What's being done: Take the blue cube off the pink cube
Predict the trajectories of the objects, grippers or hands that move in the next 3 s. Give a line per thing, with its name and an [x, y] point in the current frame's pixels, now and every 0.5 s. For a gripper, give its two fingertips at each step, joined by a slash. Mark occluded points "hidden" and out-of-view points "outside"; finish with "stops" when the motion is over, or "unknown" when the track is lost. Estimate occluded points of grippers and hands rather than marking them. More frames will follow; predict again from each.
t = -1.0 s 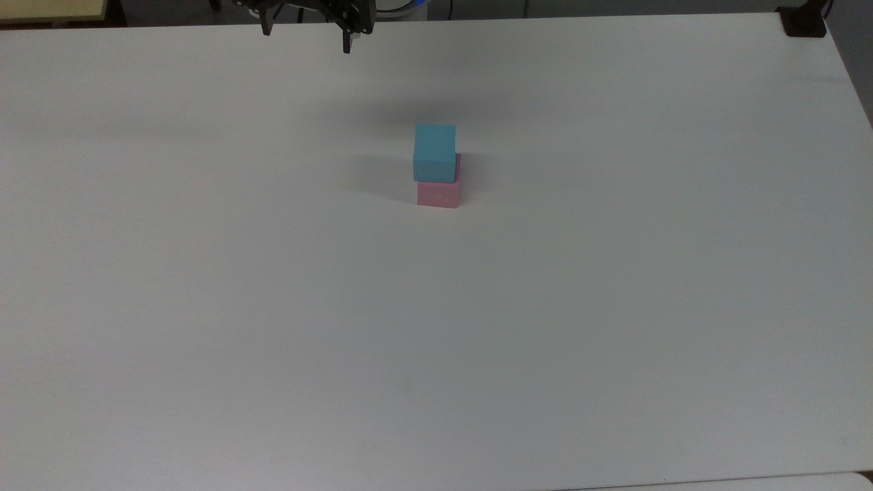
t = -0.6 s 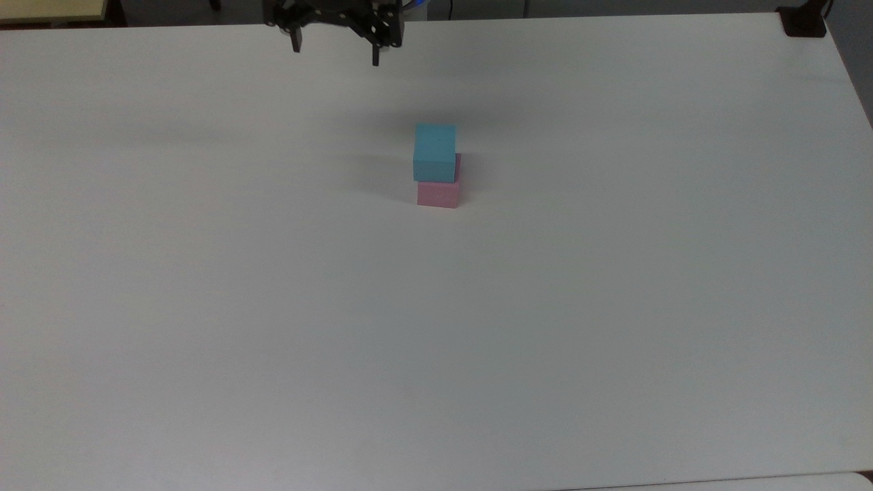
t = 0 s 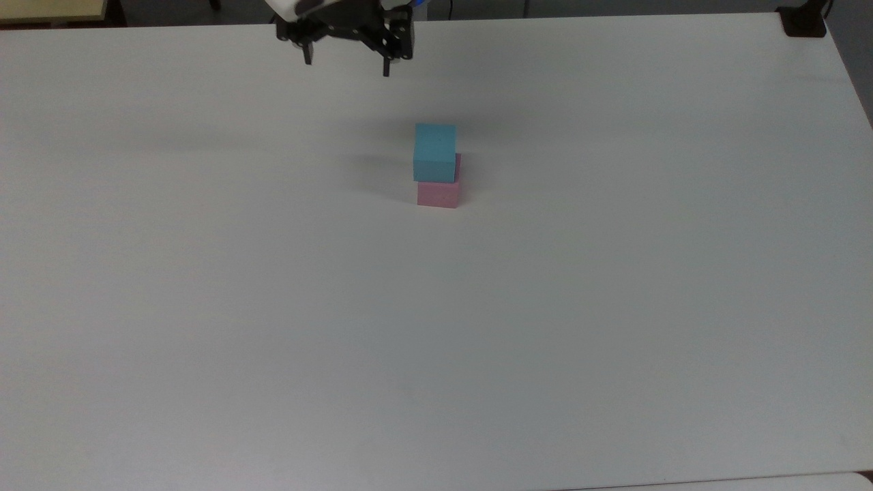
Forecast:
blue cube: [435, 153] [435, 153] [438, 154] [392, 128] [311, 112] [251, 113] [247, 121]
robot gripper: [308, 64]/[386, 76] [402, 133]/[469, 139] [412, 156]/[467, 163] [366, 126]/[418, 131] [284, 110]/[334, 115] [220, 111]/[271, 115] [211, 119]/[265, 119]

